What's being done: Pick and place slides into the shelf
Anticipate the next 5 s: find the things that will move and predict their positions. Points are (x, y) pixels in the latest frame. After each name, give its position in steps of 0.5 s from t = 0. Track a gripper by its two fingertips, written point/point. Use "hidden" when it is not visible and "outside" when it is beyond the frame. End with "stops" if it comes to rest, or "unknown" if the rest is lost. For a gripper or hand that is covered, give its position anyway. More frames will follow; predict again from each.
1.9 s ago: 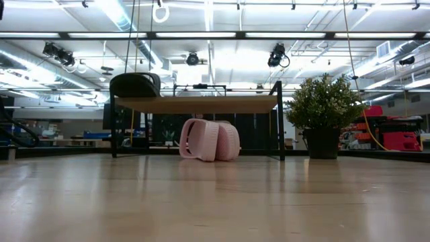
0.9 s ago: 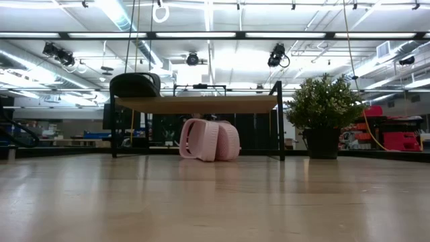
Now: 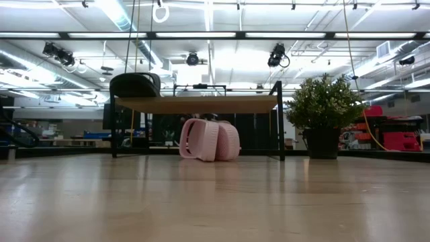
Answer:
black slide sandal: hidden (122, 1) (130, 16) (139, 34) (146, 34) (153, 19) (157, 13) (159, 13) (158, 15) (155, 18) (152, 21)
robot's left gripper: outside outside outside (120, 51)/(118, 48) (87, 59)/(84, 57) (90, 35)/(84, 33) (98, 28)/(93, 26) (99, 28)/(94, 26) (99, 29)/(94, 27) (99, 29)/(94, 27) (101, 21)/(92, 18)
robot's right gripper: outside outside outside outside outside outside outside outside outside outside/(210, 13) (210, 17)/(210, 21)

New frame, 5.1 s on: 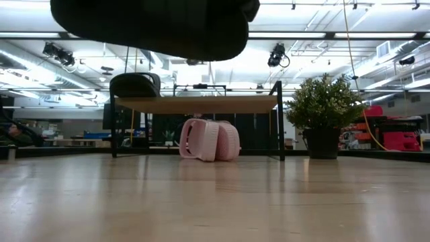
black slide sandal: (152, 22) (164, 32) (177, 36) (198, 38) (242, 18) (204, 18) (187, 50) (186, 71) (184, 76) stops
robot's left gripper: (99, 16)/(89, 11) outside outside outside outside outside stops
robot's right gripper: (210, 17)/(210, 21) (215, 28)/(215, 31) (206, 35)/(209, 37) (214, 33)/(217, 36) (260, 14)/(261, 20) (210, 28)/(211, 34) (193, 57)/(194, 62) (195, 74)/(196, 79) (185, 71)/(187, 75) (189, 74)/(191, 78) (192, 75)/(194, 79)

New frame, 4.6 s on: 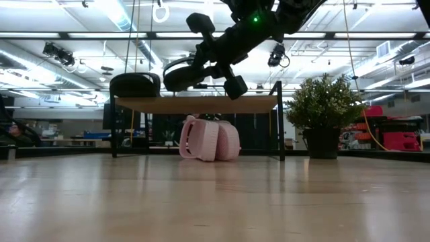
black slide sandal: (185, 75) (187, 77) (183, 83) (177, 79) (176, 79) (175, 81) (175, 82) stops
robot's right gripper: (189, 73)/(191, 77) (191, 75)/(193, 79) (187, 83)/(189, 87) (182, 77)/(184, 81) (181, 75)/(184, 81) (175, 73)/(180, 83) (174, 72)/(180, 85) (165, 67)/(175, 90) (162, 67)/(173, 92) (161, 64)/(171, 90) (158, 61)/(169, 88)

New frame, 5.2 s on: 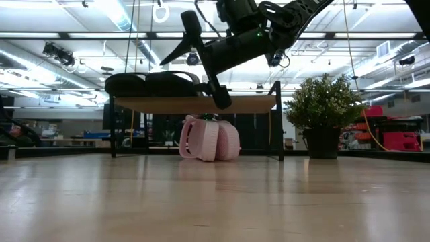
robot's left gripper: outside outside (119, 12)/(120, 12) outside outside outside outside stops
robot's right gripper: (159, 65)/(171, 92) (189, 48)/(207, 73) (261, 33)/(277, 48) (243, 97)/(260, 96) (229, 116)/(249, 111) (234, 121)/(254, 116) (219, 121)/(244, 125) (201, 118)/(226, 128) (212, 124)/(237, 129) (217, 127)/(240, 126) (220, 133)/(241, 131)

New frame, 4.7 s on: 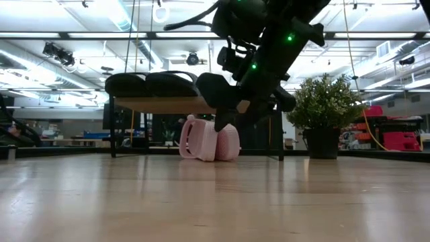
pink slide sandal: (222, 141) (223, 141) (222, 141) (227, 140) (232, 139) (237, 128) (244, 73) (250, 19) (246, 31) (243, 43) (239, 55)
robot's left gripper: outside outside outside outside outside outside outside outside outside outside (136, 10)/(136, 10)
robot's right gripper: (217, 130)/(239, 129) (225, 137)/(244, 133) (221, 136)/(239, 134) (219, 136)/(234, 136) (225, 138)/(230, 138) (247, 125)/(253, 127) (299, 85)/(305, 89) outside outside (258, 14)/(261, 15) (251, 44)/(254, 42)

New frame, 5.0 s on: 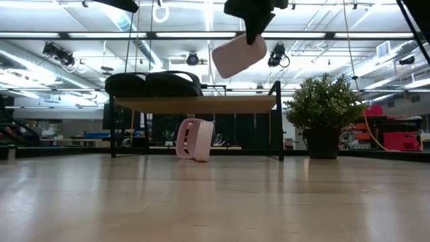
pink slide sandal: (239, 55) (232, 65) (230, 57) (228, 46) (216, 31) (232, 65) (231, 83) (221, 63) (216, 57) (221, 71) (228, 80)
robot's right gripper: (251, 44)/(254, 42) (246, 56)/(248, 54) (246, 55)/(248, 54) (245, 56)/(248, 55) (214, 18)/(218, 19) (233, 54)/(237, 54) (237, 74)/(240, 73) (233, 54)/(234, 51) (234, 53)/(235, 50) (232, 61)/(235, 59) (233, 67)/(236, 66)

